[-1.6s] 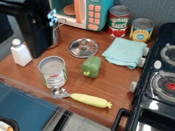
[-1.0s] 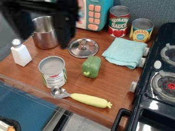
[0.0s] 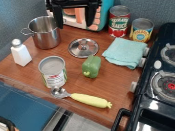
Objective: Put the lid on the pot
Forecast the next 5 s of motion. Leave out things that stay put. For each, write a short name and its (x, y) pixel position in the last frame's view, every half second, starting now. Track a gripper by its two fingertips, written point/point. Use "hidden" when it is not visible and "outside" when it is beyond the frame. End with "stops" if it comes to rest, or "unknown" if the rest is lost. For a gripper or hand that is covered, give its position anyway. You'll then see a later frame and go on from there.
round steel lid: (83, 48) (83, 48) (83, 48) (83, 48) (83, 48) (83, 48) (83, 48) (83, 48) (81, 47) (79, 47) (82, 49)
black robot gripper: (61, 28)/(89, 26) (69, 32)/(94, 30) (78, 36)/(98, 33) (78, 39)/(95, 35) (75, 41)/(91, 37) (77, 45)/(92, 41) (78, 48)/(93, 44) (76, 50)/(90, 48) (76, 49)/(87, 46) (77, 48)/(83, 46) (80, 50)/(86, 48)

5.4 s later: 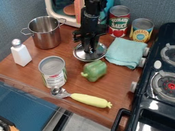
round steel lid: (90, 51) (97, 40) (91, 18) (75, 15) (58, 12) (46, 15) (39, 20) (40, 20) (40, 19) (46, 20) (49, 22)
black robot gripper: (87, 52)/(93, 50) (93, 41)/(100, 40) (86, 18)/(95, 16) (71, 15)/(78, 13) (55, 12)/(62, 10) (43, 16)/(50, 14) (37, 21)/(43, 19) (38, 20)/(43, 18) (38, 19)/(43, 18) (44, 20)/(50, 19) (46, 22)/(52, 21)

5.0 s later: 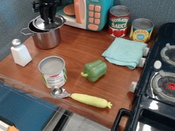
round steel lid: (49, 22) (49, 22) (48, 23) (47, 24) (45, 25) (41, 24) (41, 24) (42, 24) (43, 25) stops
black robot gripper: (46, 22)/(52, 21) (47, 22)/(52, 21) (46, 23)/(52, 22) (45, 25)/(51, 23) (42, 25)/(49, 23) (39, 24)/(45, 22) (38, 23)/(44, 22) (39, 24)/(45, 22) (39, 22)/(49, 19) (37, 13)/(54, 11) (35, 3)/(52, 6)

